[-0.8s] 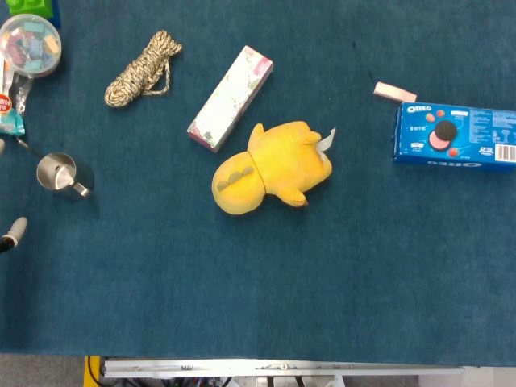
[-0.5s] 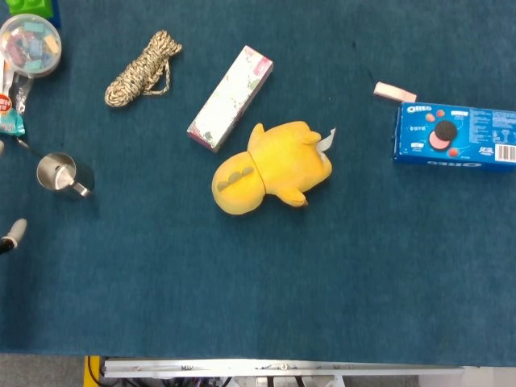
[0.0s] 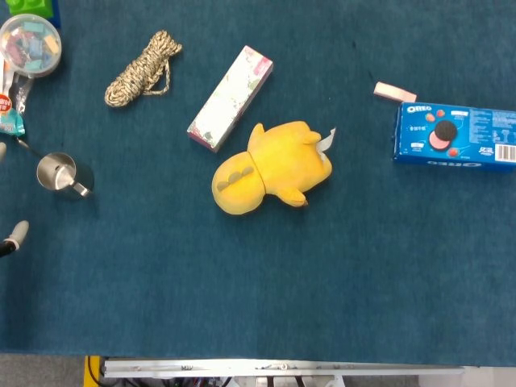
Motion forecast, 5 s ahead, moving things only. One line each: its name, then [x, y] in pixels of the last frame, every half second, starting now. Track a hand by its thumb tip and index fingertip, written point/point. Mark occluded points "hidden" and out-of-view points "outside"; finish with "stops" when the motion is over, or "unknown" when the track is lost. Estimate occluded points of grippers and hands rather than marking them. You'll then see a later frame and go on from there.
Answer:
left robot hand: [24, 223]/[2, 145] [24, 227]/[2, 149] [23, 230]/[1, 152] [15, 230]/[0, 152] [4, 231]/[0, 154] [2, 231]/[0, 154] [1, 232]/[0, 155] [3, 232]/[0, 155] [3, 232]/[0, 155] [4, 232]/[0, 154] [10, 229]/[0, 151]
right robot hand: outside outside [368, 191]/[361, 105] [314, 169]/[307, 97] [272, 169]/[263, 102] [271, 177]/[258, 110] [265, 179]/[253, 113] [267, 185]/[254, 118] [263, 182]/[250, 115] [269, 193]/[256, 125] [328, 177]/[319, 97]

